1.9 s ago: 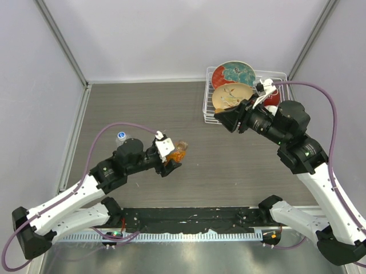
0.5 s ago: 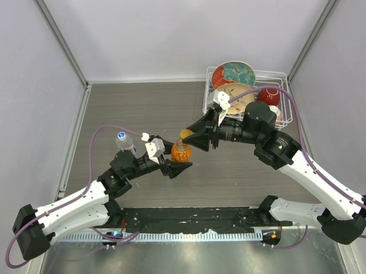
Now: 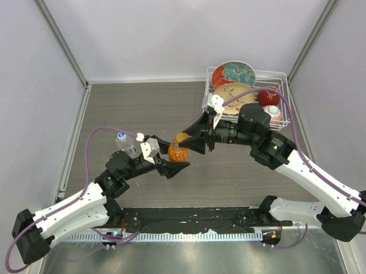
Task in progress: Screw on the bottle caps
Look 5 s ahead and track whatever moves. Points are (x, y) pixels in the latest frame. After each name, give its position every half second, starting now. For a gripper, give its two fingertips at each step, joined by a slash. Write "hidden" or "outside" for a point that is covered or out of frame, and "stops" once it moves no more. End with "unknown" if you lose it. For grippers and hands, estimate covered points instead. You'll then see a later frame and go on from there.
orange juice bottle: (178, 152) (178, 153) (178, 154) (177, 154) (175, 151) (176, 155) (176, 157) (175, 154) (174, 151) (172, 149) (169, 146)
orange bottle cap: (182, 138) (179, 140) (178, 143) (178, 143) (177, 141) (180, 144) (179, 147) (178, 144) (177, 142) (175, 139) (171, 137)
robot's left gripper: (183, 147)/(189, 162) (183, 148)/(189, 164) (182, 149)/(188, 164) (181, 149)/(187, 164) (178, 148)/(185, 162) (181, 151)/(186, 166) (182, 155)/(186, 170) (182, 155)/(186, 170) (177, 149)/(184, 163) (174, 145)/(182, 158) (169, 141)/(179, 153)
robot's right gripper: (179, 143)/(182, 133) (176, 144)/(178, 135) (176, 148)/(178, 139) (175, 149)/(178, 139) (174, 146)/(177, 137) (178, 149)/(181, 140) (177, 154)/(179, 145) (177, 154)/(179, 145) (174, 148)/(178, 140) (172, 143)/(178, 136) (169, 138)/(177, 133)

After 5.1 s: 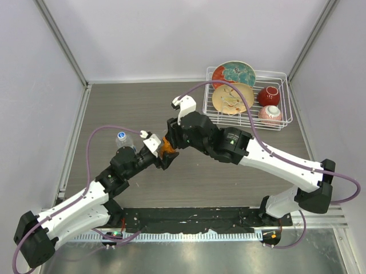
orange juice bottle: (169, 145) (168, 144) (168, 143) (165, 141) (163, 137) (163, 138) (169, 148) (173, 158) (175, 156) stops
orange bottle cap: (170, 137) (170, 136) (169, 135) (167, 131) (164, 127) (163, 128) (166, 138) (172, 147) (174, 145) stops
robot's left gripper: (168, 140)/(178, 151) (166, 138)/(176, 150) (168, 139)/(178, 150) (168, 139)/(178, 151) (165, 133)/(176, 144) (163, 128)/(174, 140) (177, 143)/(181, 160) (184, 153)/(184, 172) (186, 152)/(186, 170) stops
robot's right gripper: (168, 137)/(177, 132) (167, 135)/(176, 132) (165, 136)/(174, 132) (165, 136)/(174, 132) (164, 143)/(176, 137) (178, 146)/(195, 132) (188, 146)/(193, 119) (179, 152)/(170, 125) (177, 154)/(167, 133) (171, 152)/(162, 135) (170, 153)/(161, 138)

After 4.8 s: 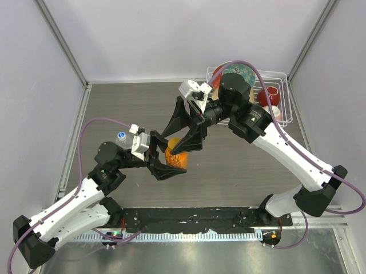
orange juice bottle: (176, 155) (176, 153) (175, 153) (175, 152) (174, 146) (173, 137) (168, 131) (165, 127) (162, 123) (166, 133) (174, 156)
orange bottle cap: (174, 143) (174, 142) (173, 141) (172, 140) (172, 135) (171, 125) (167, 121) (164, 117) (160, 113) (163, 124) (173, 145)
robot's left gripper: (186, 151)/(186, 169) (186, 149)/(187, 167) (185, 148)/(186, 166) (184, 147)/(186, 165) (182, 143)/(185, 159) (178, 134)/(185, 148) (171, 128)/(181, 140) (170, 127)/(180, 139) (164, 118)/(176, 128) (177, 132)/(182, 148) (185, 152)/(184, 171)
robot's right gripper: (171, 152)/(162, 136) (170, 153)/(162, 139) (170, 151)/(163, 139) (169, 148)/(163, 138) (168, 144)/(164, 133) (165, 132)/(165, 122) (158, 124)/(165, 116) (159, 121)/(168, 114) (158, 126)/(176, 113) (188, 119)/(199, 100) (187, 136)/(179, 116)

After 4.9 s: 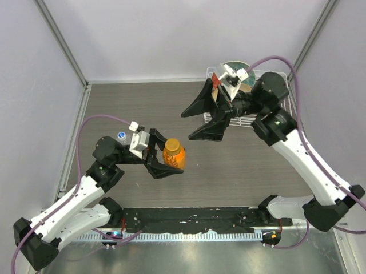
orange juice bottle: (174, 155) (178, 156) (179, 154) (180, 151) (179, 144) (175, 135) (171, 130) (167, 126) (166, 125) (166, 124) (173, 139)
orange bottle cap: (172, 145) (177, 145) (178, 142) (177, 140) (176, 133) (171, 124) (167, 121) (165, 116) (164, 115) (163, 114) (171, 129)
robot's left gripper: (185, 151)/(183, 170) (188, 153)/(186, 171) (190, 150)/(188, 168) (190, 148)/(189, 166) (188, 142)/(189, 159) (179, 133)/(186, 146) (174, 130)/(183, 141) (168, 126)/(179, 135) (165, 117)/(177, 128) (168, 116)/(178, 128) (184, 142)/(185, 160)
robot's right gripper: (189, 136)/(181, 115) (184, 146)/(173, 130) (178, 148)/(168, 134) (176, 147)/(169, 138) (172, 141)/(168, 132) (164, 128)/(168, 120) (164, 119)/(173, 114) (161, 113)/(172, 110) (157, 116)/(178, 106) (182, 116)/(195, 98) (183, 140)/(179, 118)

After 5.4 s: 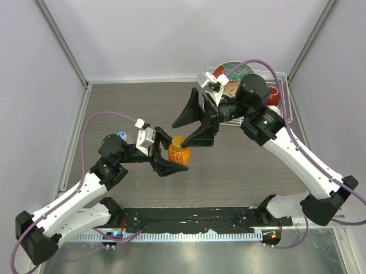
orange juice bottle: (179, 153) (180, 152) (180, 152) (179, 150) (177, 145) (173, 139) (167, 135) (166, 135) (167, 139) stops
orange bottle cap: (178, 142) (179, 141) (179, 140) (177, 139) (174, 133) (169, 128) (166, 125) (166, 126) (167, 129) (167, 130) (167, 132)
robot's left gripper: (189, 149)/(188, 167) (190, 148)/(190, 166) (189, 147)/(189, 165) (188, 147)/(188, 164) (185, 141)/(187, 157) (178, 134)/(184, 148) (171, 133)/(180, 145) (166, 125)/(176, 137) (174, 135)/(180, 150) (174, 137)/(180, 152) (174, 139)/(180, 154)
robot's right gripper: (181, 144)/(173, 126) (180, 152)/(169, 135) (177, 151)/(168, 137) (172, 147)/(167, 137) (165, 140)/(164, 130) (160, 131)/(165, 122) (160, 125)/(170, 119) (160, 125)/(179, 114) (169, 134)/(184, 119) (163, 139)/(171, 129) (161, 140)/(170, 129)

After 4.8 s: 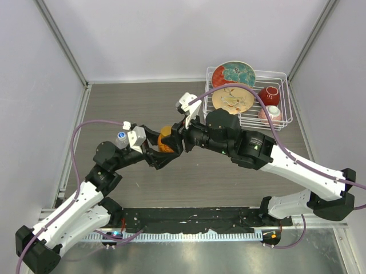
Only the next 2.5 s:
orange juice bottle: (166, 141) (166, 143) (169, 144) (173, 145) (173, 148) (166, 154)
orange bottle cap: (167, 131) (166, 132) (169, 134) (172, 136) (171, 140) (164, 146)
robot's left gripper: (174, 138)/(180, 153) (174, 139)/(179, 154) (161, 128)/(174, 146) (137, 115)/(158, 122) (100, 106)/(122, 101) (87, 112)/(109, 105)
robot's right gripper: (162, 139)/(171, 129) (161, 139)/(168, 130) (172, 130)/(180, 123) (179, 131)/(187, 126) (166, 141)/(173, 137) (161, 145)/(168, 140)

